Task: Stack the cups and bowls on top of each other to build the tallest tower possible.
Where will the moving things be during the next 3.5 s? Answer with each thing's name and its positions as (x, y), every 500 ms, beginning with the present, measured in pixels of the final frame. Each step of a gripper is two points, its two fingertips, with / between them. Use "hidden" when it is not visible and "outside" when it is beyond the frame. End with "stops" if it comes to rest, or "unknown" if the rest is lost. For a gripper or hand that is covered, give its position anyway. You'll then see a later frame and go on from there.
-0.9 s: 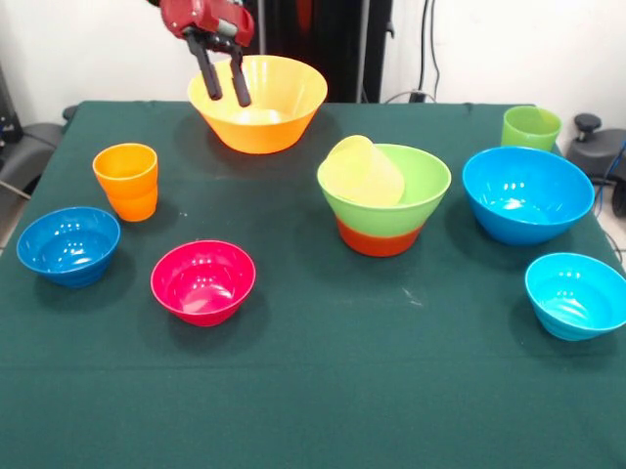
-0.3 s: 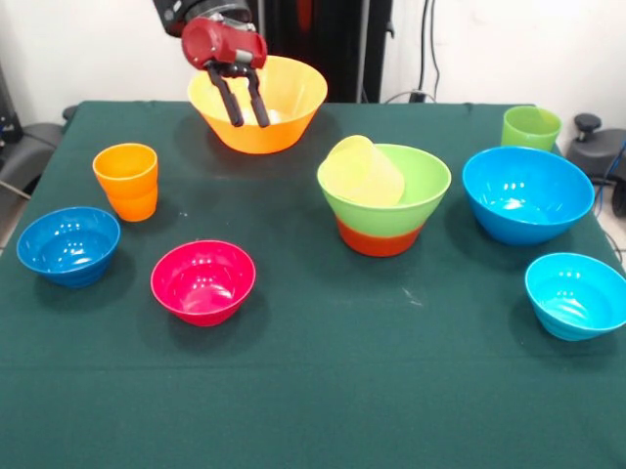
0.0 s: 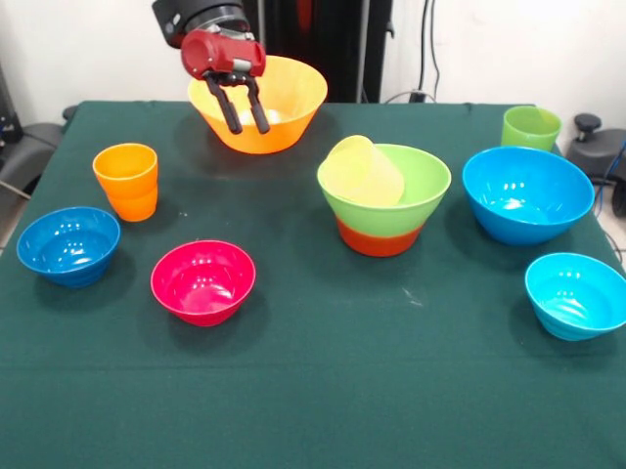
gripper: (266, 128)/(245, 128) (277, 134)/(257, 134) (287, 138)/(267, 139) (299, 129)/(282, 130) (350, 90)/(342, 87) (345, 90)/(338, 89) (327, 104)/(327, 105) (299, 109)/(308, 106)

